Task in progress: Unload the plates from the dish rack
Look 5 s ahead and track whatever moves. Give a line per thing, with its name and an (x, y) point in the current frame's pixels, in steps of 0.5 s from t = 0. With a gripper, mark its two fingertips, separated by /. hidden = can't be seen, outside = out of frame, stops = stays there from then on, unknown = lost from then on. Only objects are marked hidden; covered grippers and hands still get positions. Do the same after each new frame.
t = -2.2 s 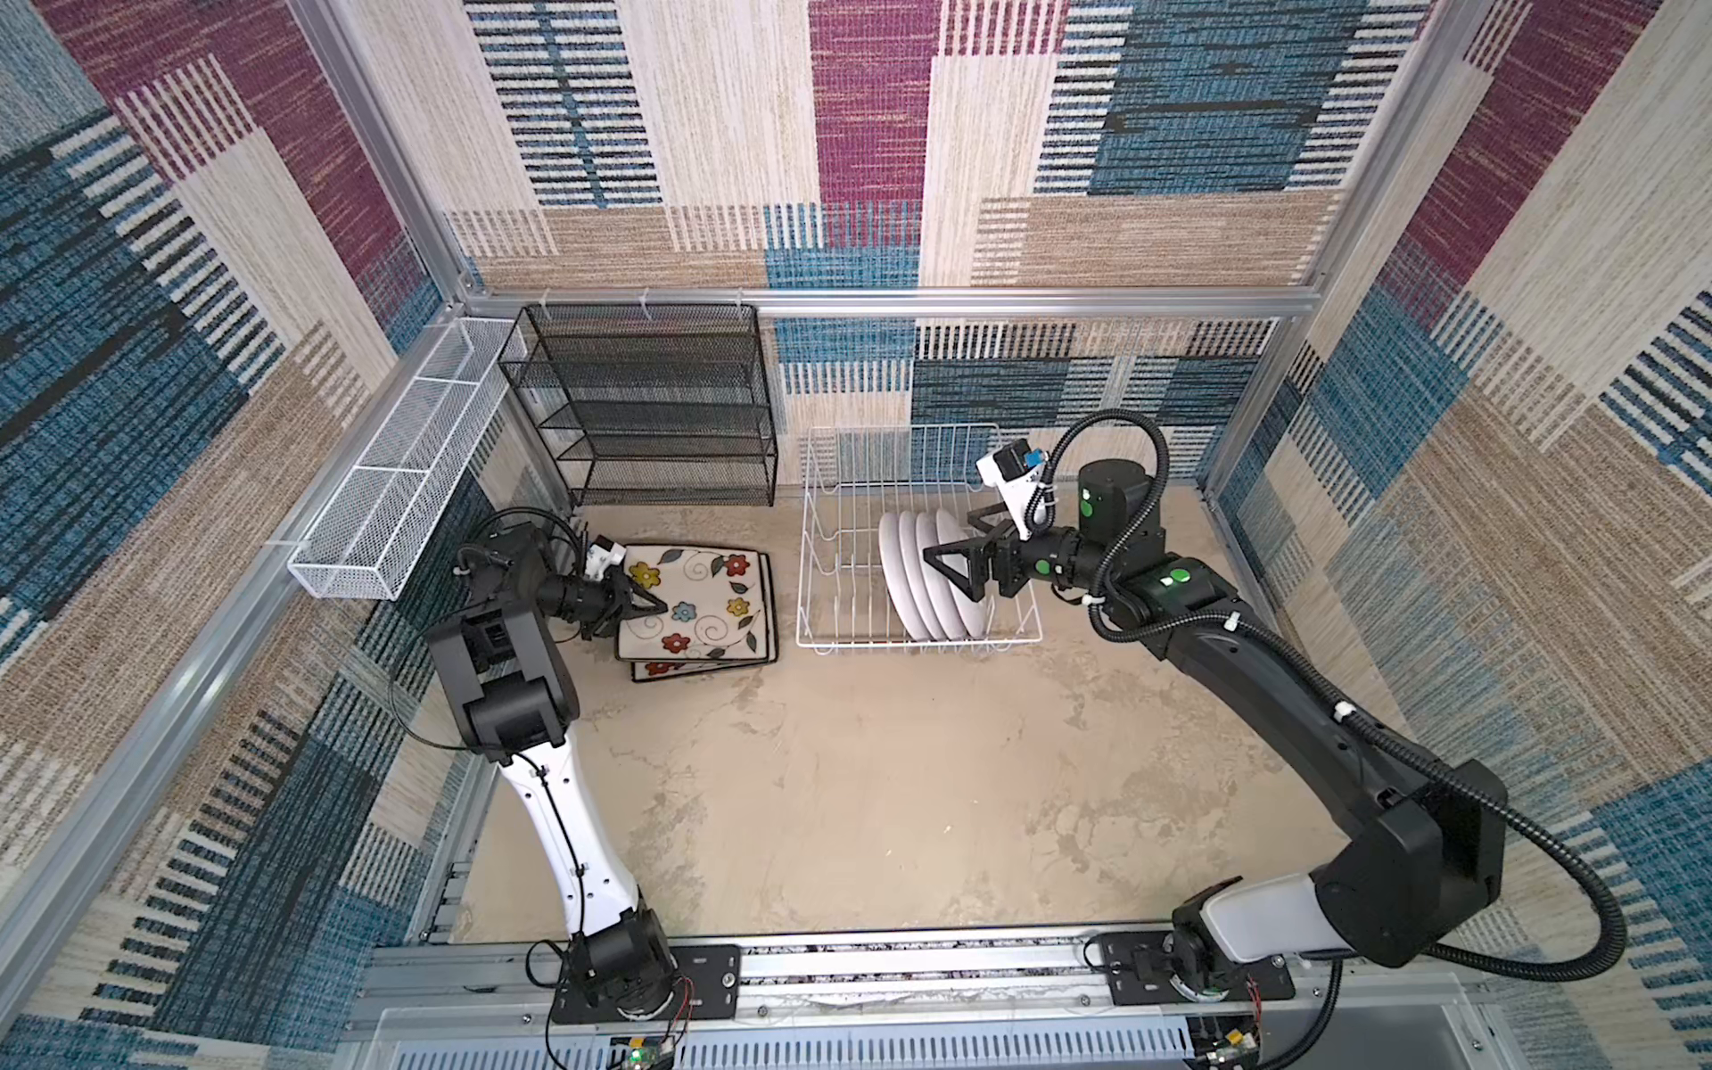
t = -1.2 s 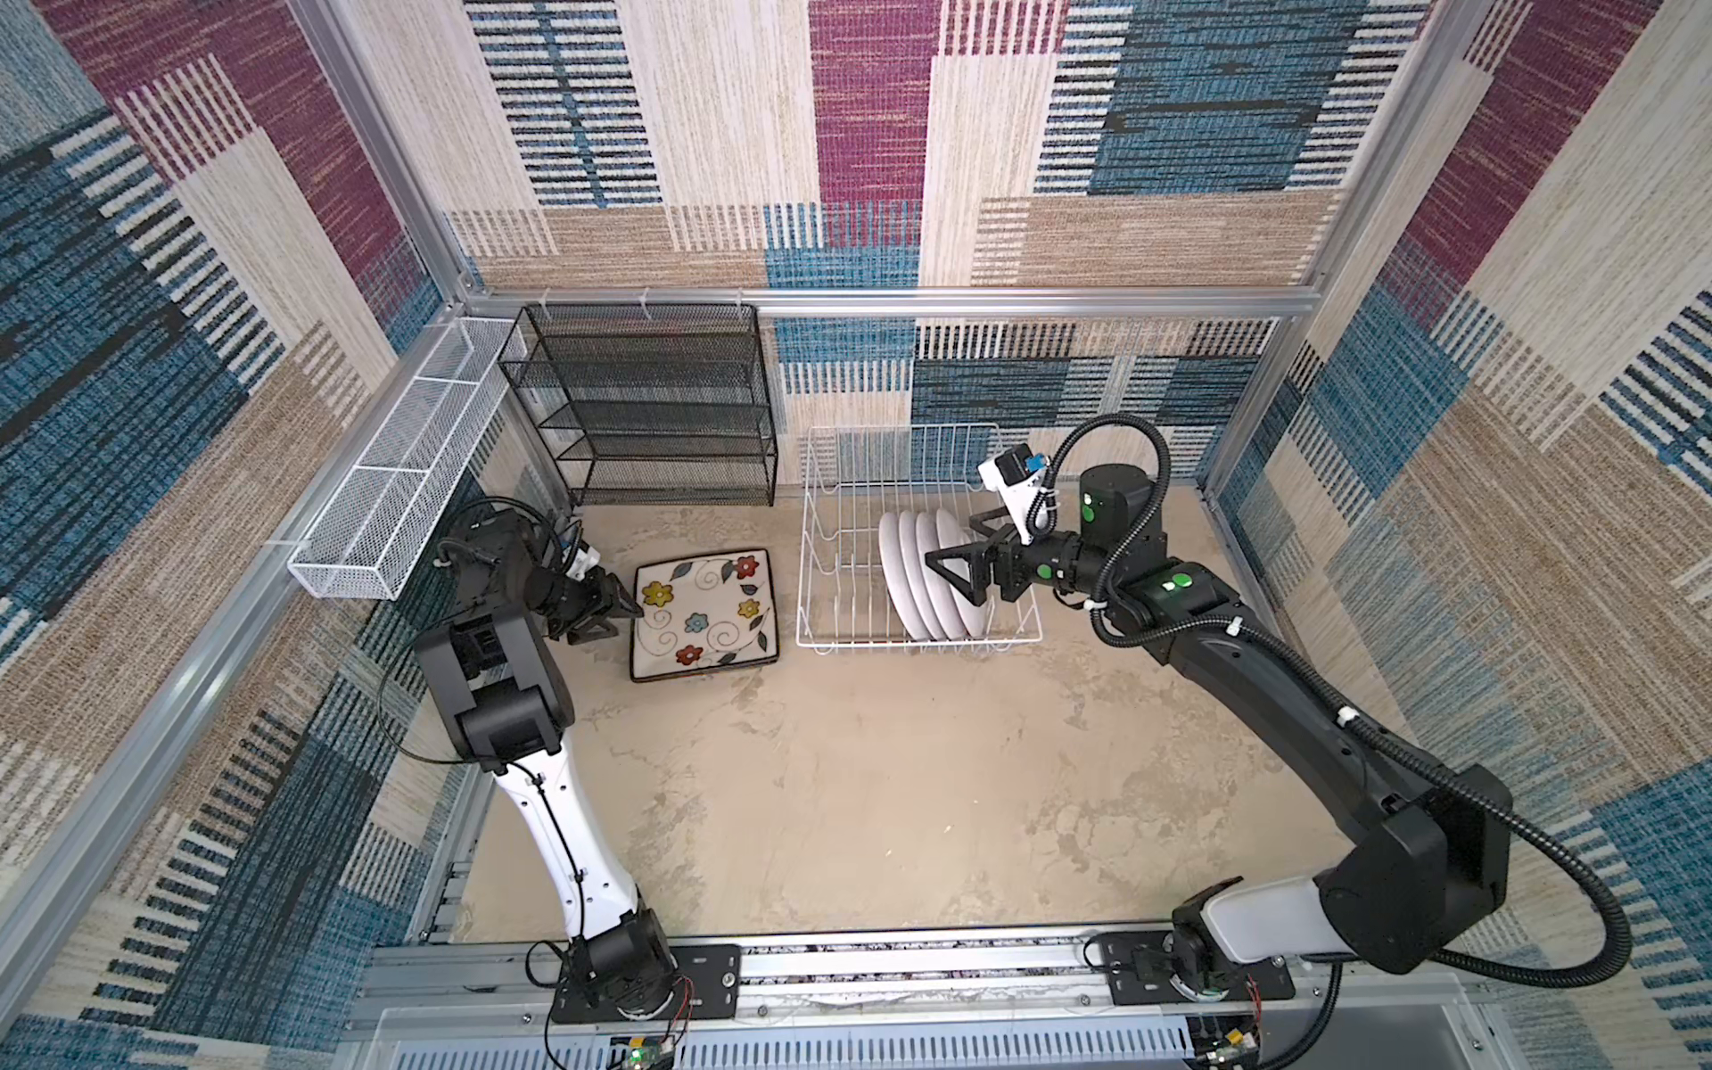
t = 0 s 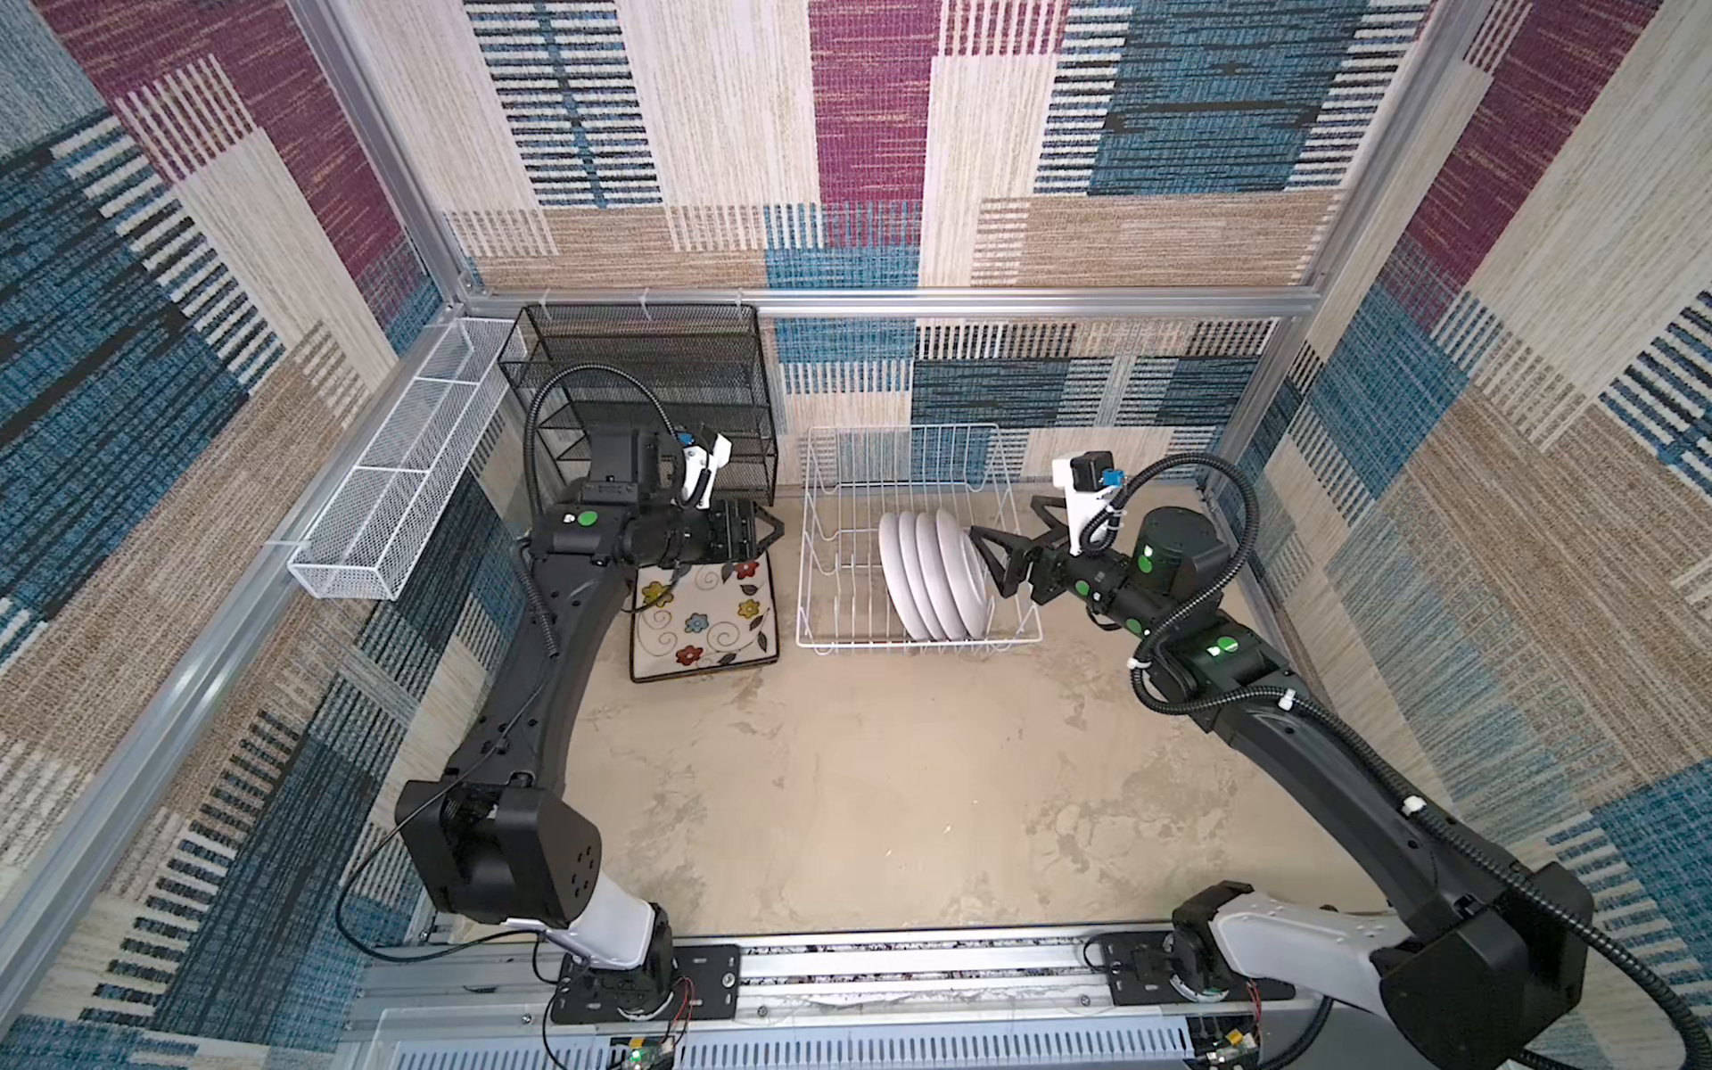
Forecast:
round plate with orange sunburst: (902, 578) (902, 578) (902, 578) (902, 578) (902, 578) (904, 574) (908, 568) (913, 563) (914, 556) (897, 542) (880, 527)
robot's left gripper: (741, 535)/(783, 530) (821, 550)/(862, 545) (877, 575)/(909, 568) (882, 567)/(899, 564) (890, 570)/(905, 567) (915, 567)/(917, 566) (914, 565)/(918, 564) (927, 559)/(931, 558) (923, 546)/(926, 545) (912, 530)/(915, 529) (882, 519)/(885, 518)

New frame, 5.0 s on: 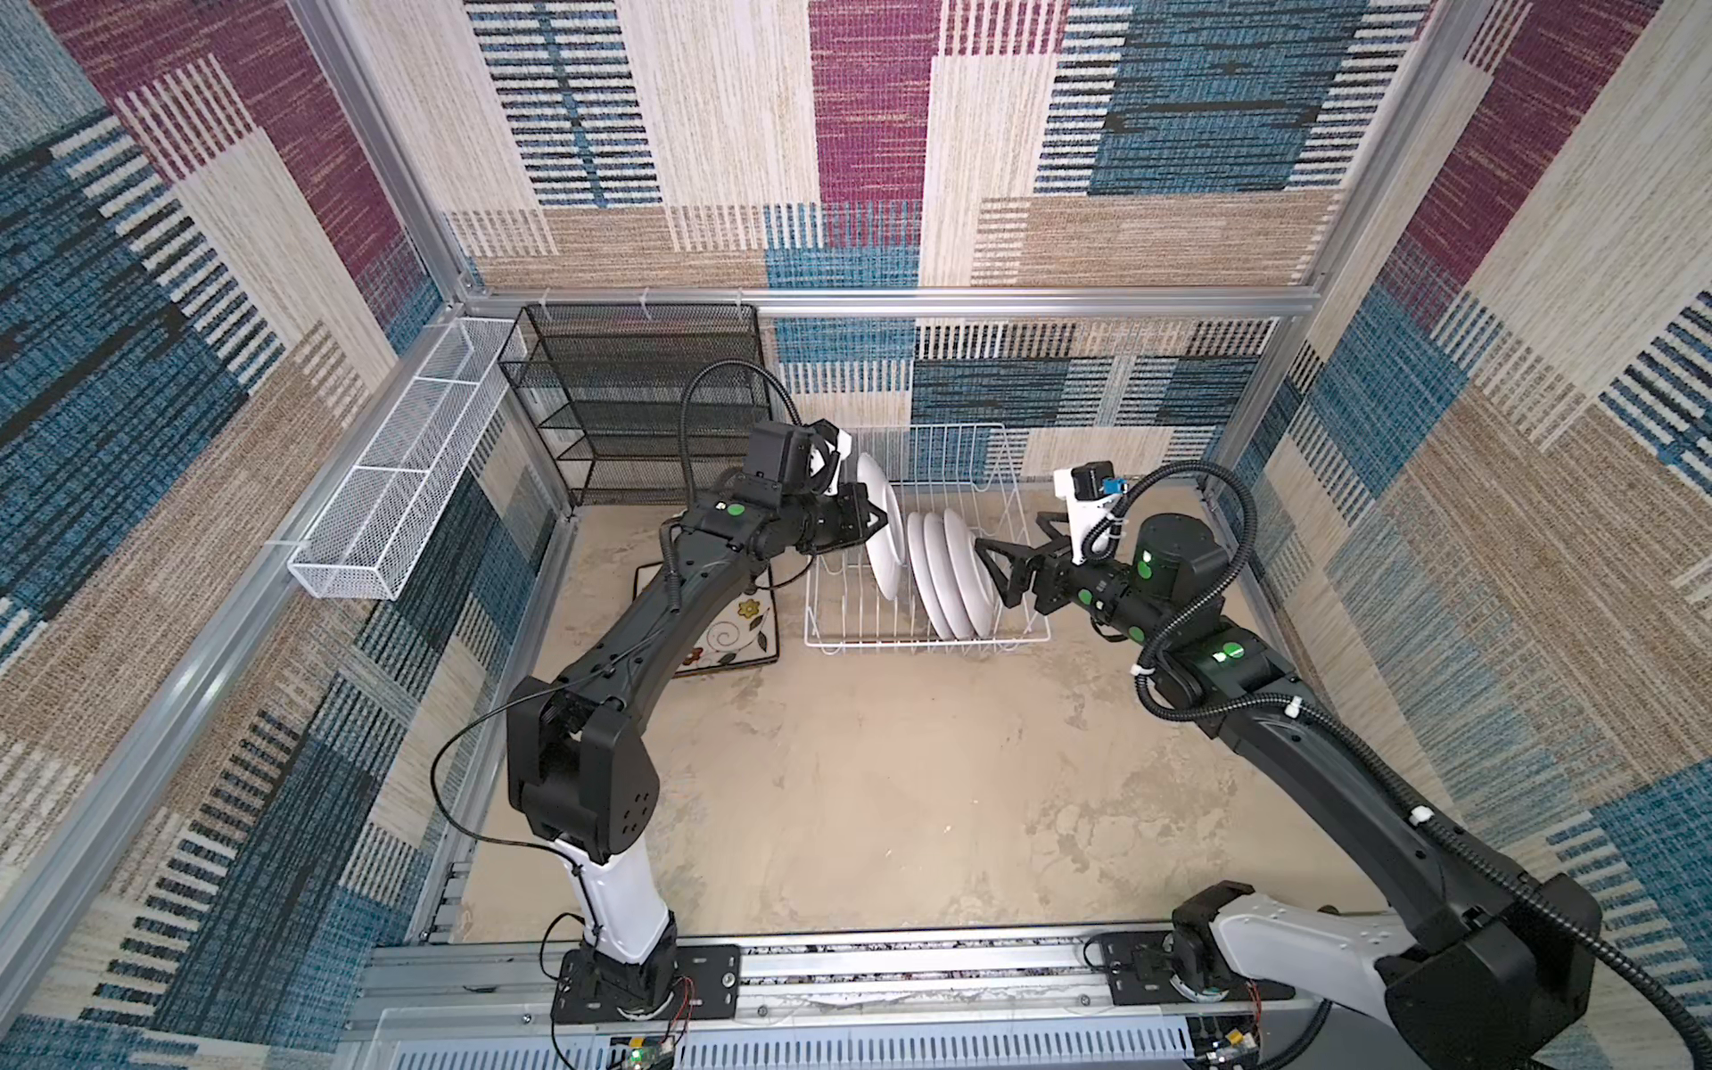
round plate with orange sunburst: (880, 527) (879, 522) (878, 517) (885, 520) (911, 539) (920, 544) (924, 531) (946, 514) (967, 496) stops
robot's left gripper: (882, 519)/(885, 518) (855, 496)/(859, 496) (842, 534)/(847, 536) (874, 576)/(877, 581) (902, 595)/(902, 600) (910, 591)/(910, 596) (911, 585)/(911, 589) (906, 556)/(913, 596) (903, 534)/(945, 597) (866, 496)/(932, 531) (881, 502)/(922, 503)
robot's right gripper: (977, 543)/(1036, 519) (983, 492)/(1036, 483) (979, 488)/(1008, 500) (967, 482)/(989, 497) (961, 508)/(985, 523) (960, 538)/(974, 545) (965, 536)/(967, 538) (980, 517)/(983, 519) (1012, 505)/(1014, 508) stops

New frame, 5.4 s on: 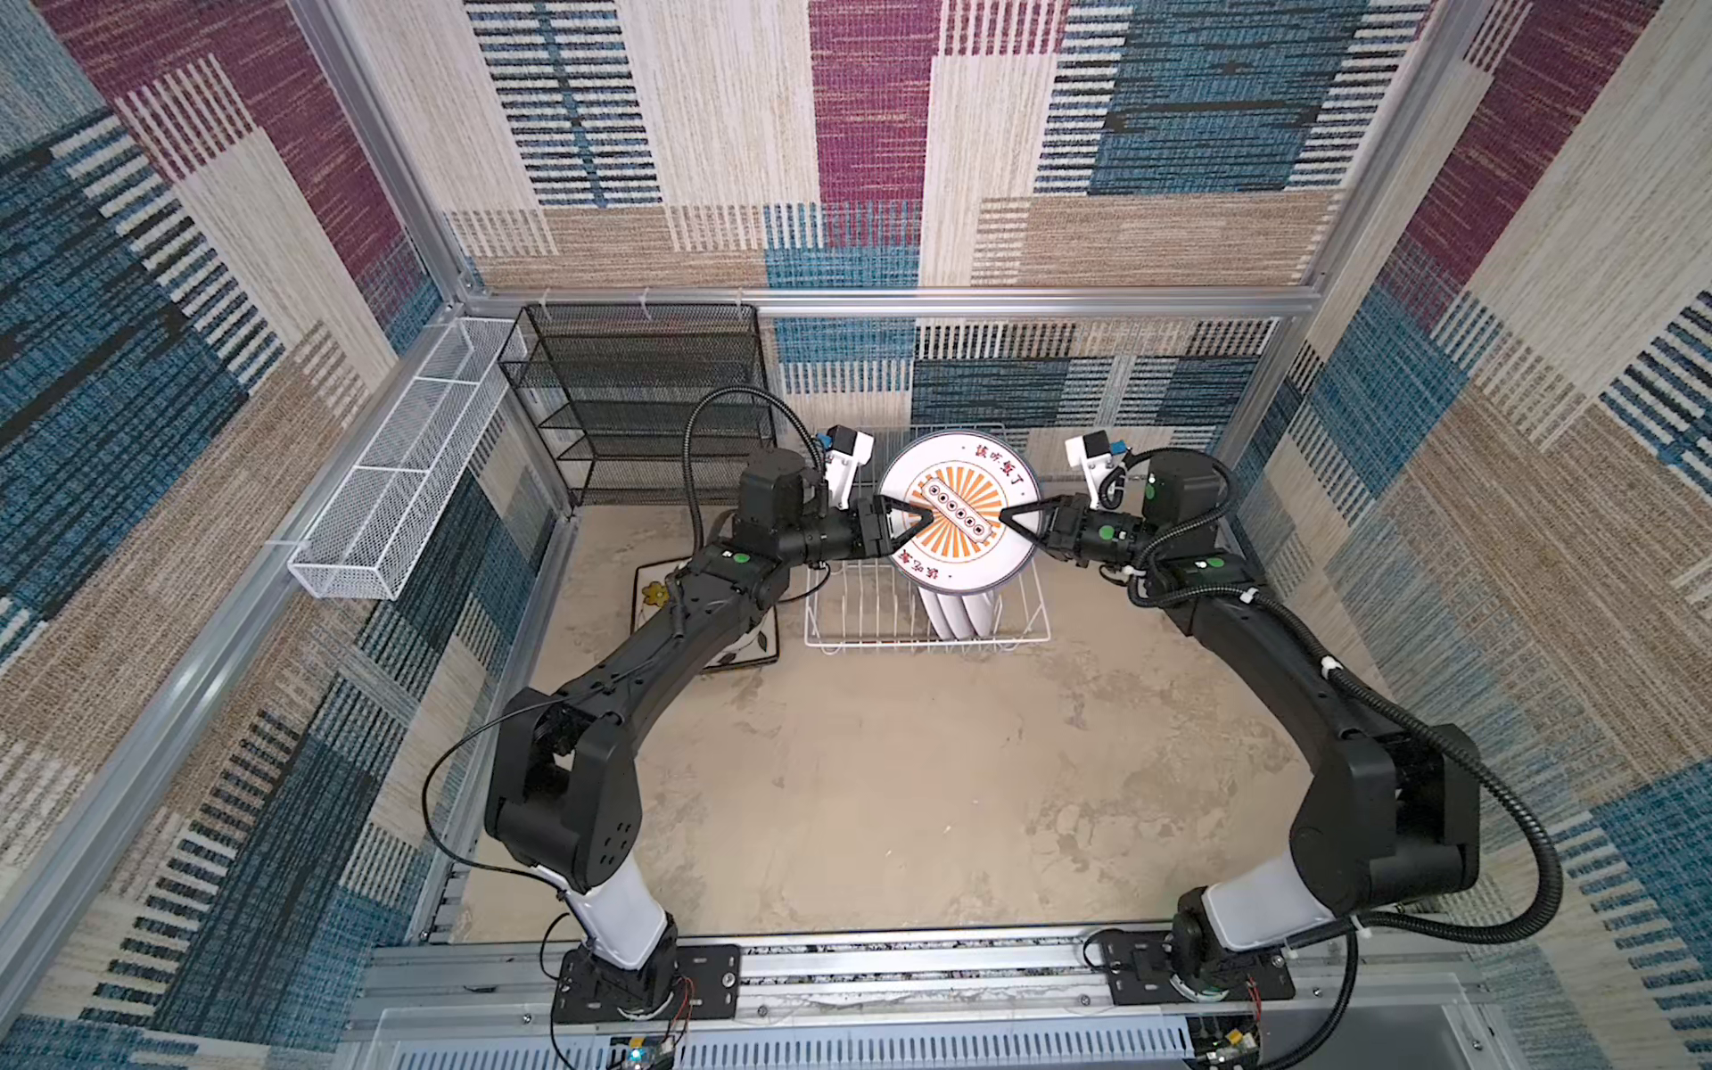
round plate with orange sunburst: (958, 514) (958, 516) (956, 518) (930, 549) (893, 636) (874, 723) (873, 758) stops
robot's left gripper: (910, 520)/(932, 517) (918, 524)/(920, 523) (916, 527)/(920, 526) (890, 542)/(894, 541) (844, 649)/(848, 647) (828, 731)/(833, 729) (830, 767)/(835, 765) (838, 763)/(844, 761) (824, 766)/(853, 751) (802, 758)/(844, 738) (766, 681)/(819, 659)
robot's right gripper: (1002, 514)/(1004, 516) (999, 517)/(1000, 519) (996, 510)/(1009, 521) (1013, 495)/(1046, 501) (1026, 523)/(1072, 499) (1020, 579)/(1063, 528) (979, 644)/(1006, 577) (977, 663)/(1002, 597) (981, 660)/(1008, 595) (980, 642)/(1013, 578) (990, 614)/(1036, 553)

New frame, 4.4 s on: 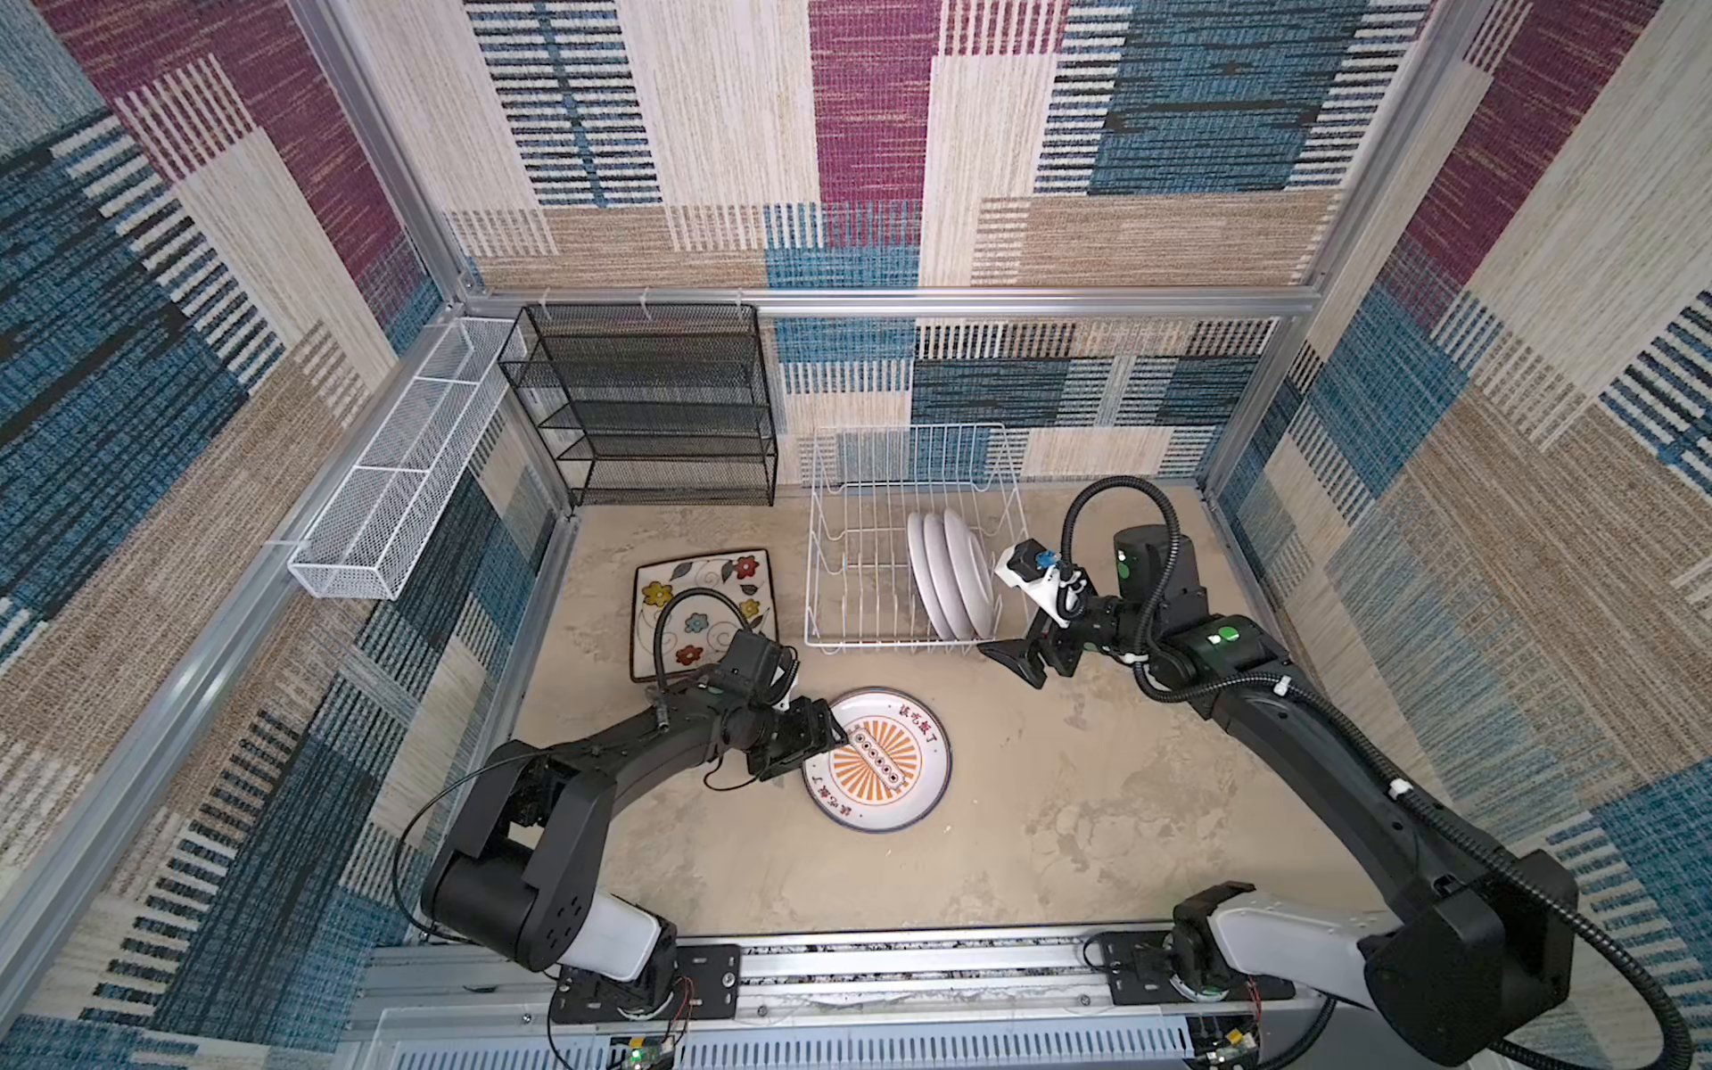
robot's left gripper: (805, 762)/(847, 741) (774, 706)/(824, 684) (781, 601)/(834, 589) (847, 577)/(887, 570) (892, 568)/(924, 563) (900, 560)/(924, 557) (912, 557)/(929, 554) (934, 561)/(939, 559) (936, 560)/(940, 559) (934, 548)/(938, 546) (925, 531)/(929, 530)
robot's right gripper: (980, 647)/(1011, 582) (988, 622)/(1031, 559) (992, 595)/(1044, 540) (987, 593)/(1040, 542) (993, 595)/(1047, 545) (995, 595)/(1050, 545) (996, 597)/(1051, 547) (999, 595)/(1055, 546) stops

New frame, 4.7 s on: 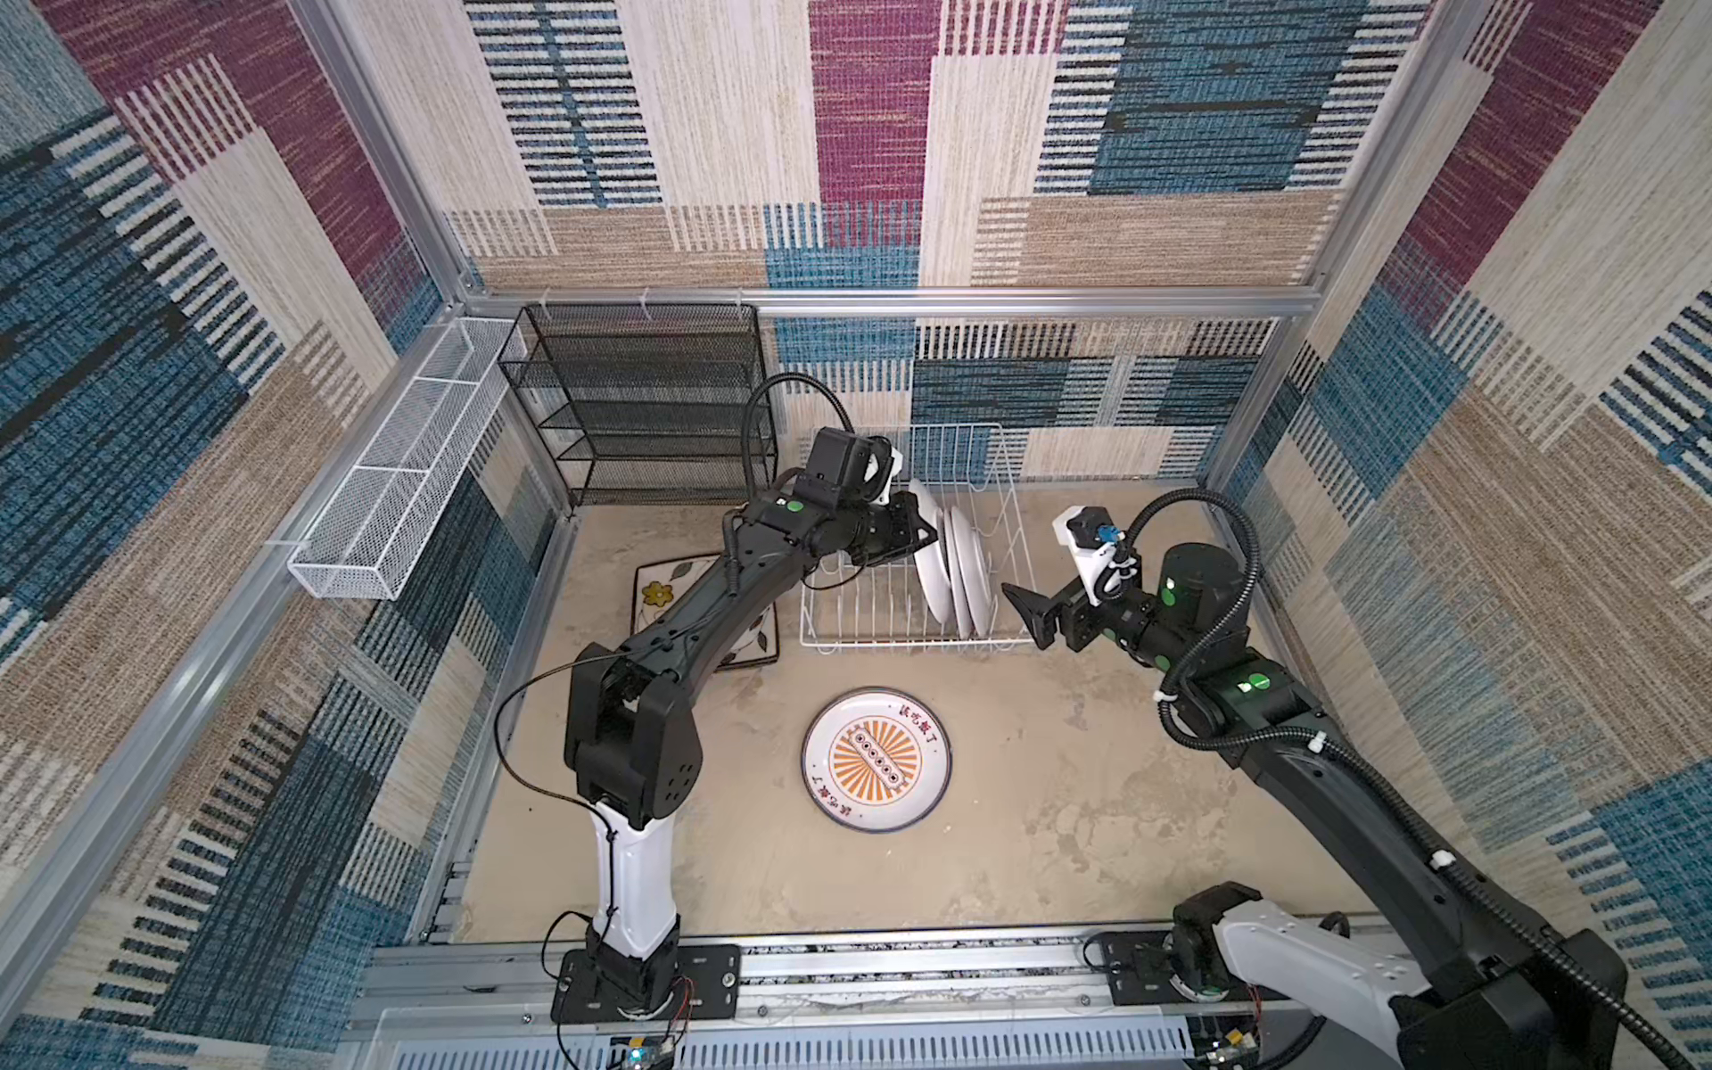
white plate with black emblem: (928, 551) (921, 539) (914, 527) (899, 525) (888, 509) (893, 499) (920, 522) (945, 537) (960, 541) (967, 538) (975, 536)
robot's left gripper: (930, 537)/(934, 535) (923, 527)/(927, 525) (918, 514)/(922, 513) (903, 516)/(907, 514) (890, 505)/(894, 504) (891, 509)/(895, 511) (908, 573)/(911, 578) (935, 598)/(936, 603) (950, 596)/(950, 601) (951, 597)/(950, 601) (935, 549)/(949, 602)
robot's right gripper: (1004, 586)/(1064, 539) (1005, 587)/(1064, 541) (1007, 585)/(1068, 541) (1006, 584)/(1067, 540) (1003, 577)/(1063, 535) (1026, 507)/(1080, 497) (1010, 500)/(1037, 509) (1000, 512)/(1023, 528) (997, 535)/(1009, 544) (1004, 543)/(1006, 545) (1011, 529)/(1014, 532)

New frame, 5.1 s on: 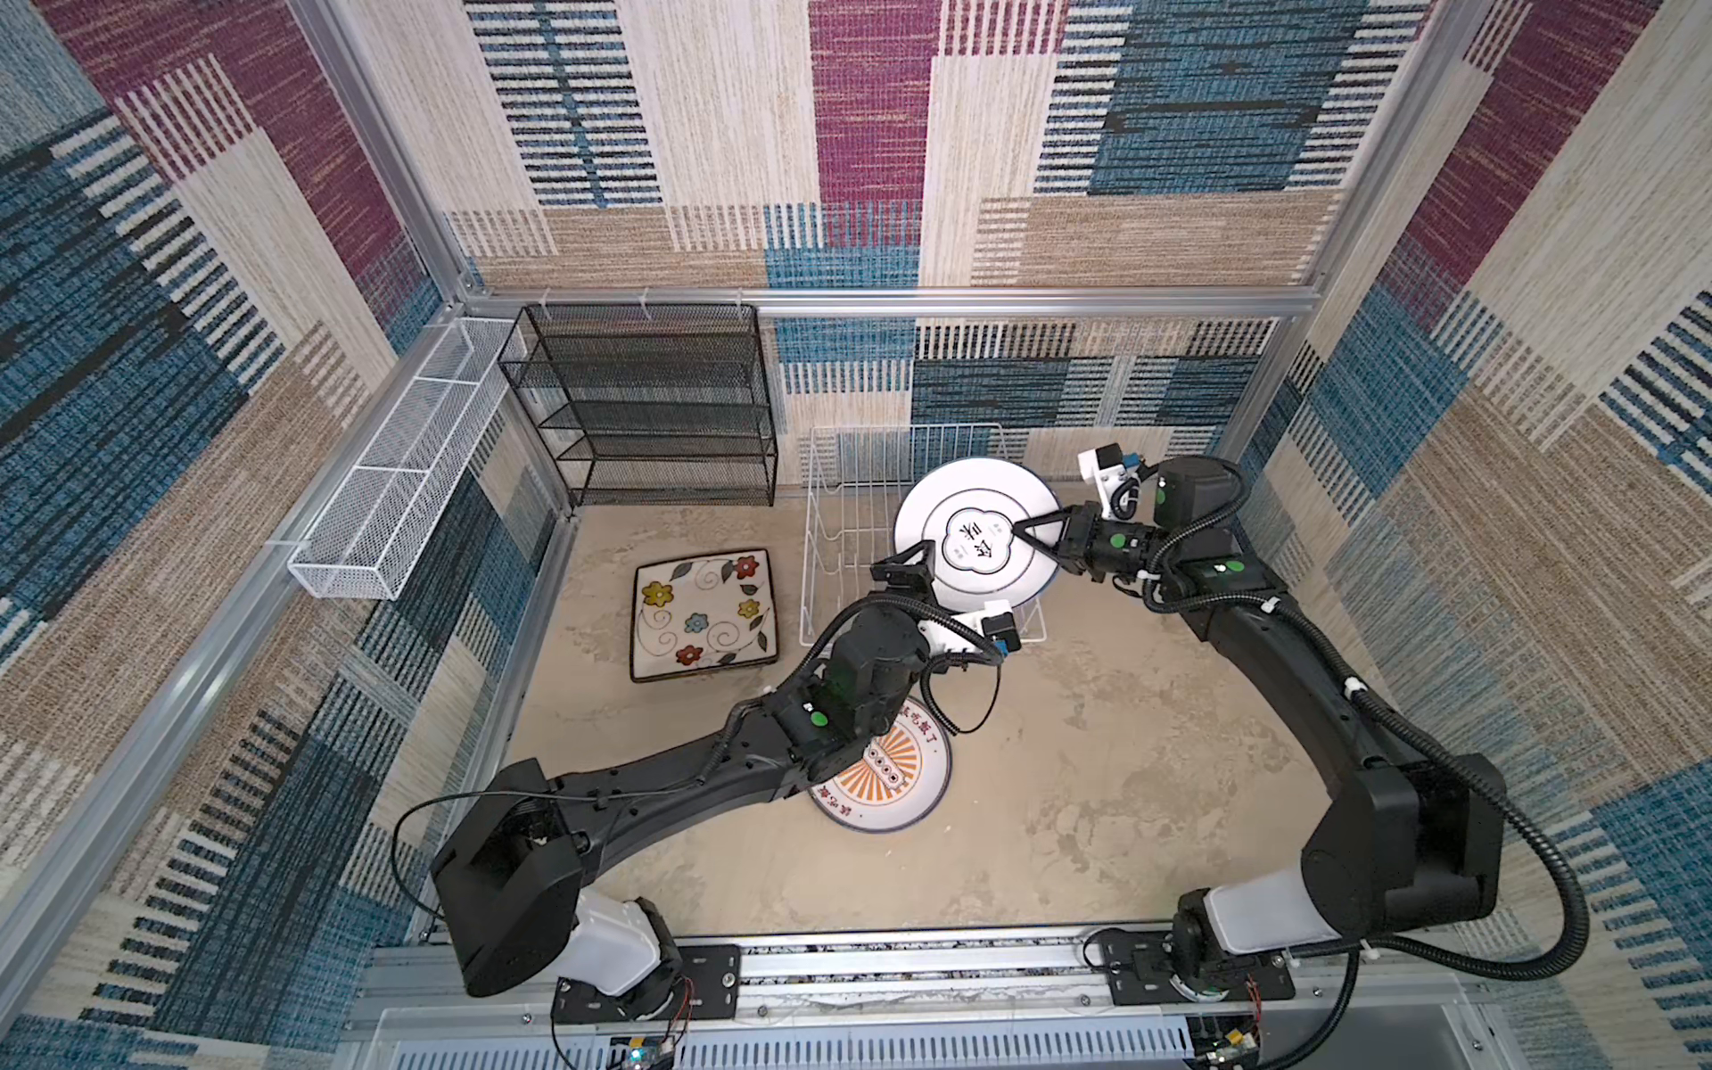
white plate with black emblem: (976, 535) (1000, 520) (1008, 516) (997, 526) (986, 534) (982, 535) (971, 540) (926, 583) (885, 669) (855, 744) (865, 761)
robot's left gripper: (928, 543)/(950, 605) (873, 503)/(935, 564) (835, 490)/(899, 509) (902, 517)/(944, 513) (937, 531)/(955, 525) (943, 538)/(945, 537) (927, 538)/(931, 537) (877, 582)/(882, 581) (831, 680)/(835, 678) (809, 749)/(814, 747) (823, 762)/(827, 759)
robot's right gripper: (1017, 527)/(1020, 530) (1048, 510)/(1050, 514) (1048, 515)/(1052, 518) (1036, 521)/(1039, 524) (1021, 529)/(1023, 532) (1018, 528)/(1019, 530) (1025, 514)/(1038, 523) (1039, 510)/(1078, 503) (1031, 551)/(1072, 514) (995, 627)/(1024, 563) (988, 639)/(1016, 575)

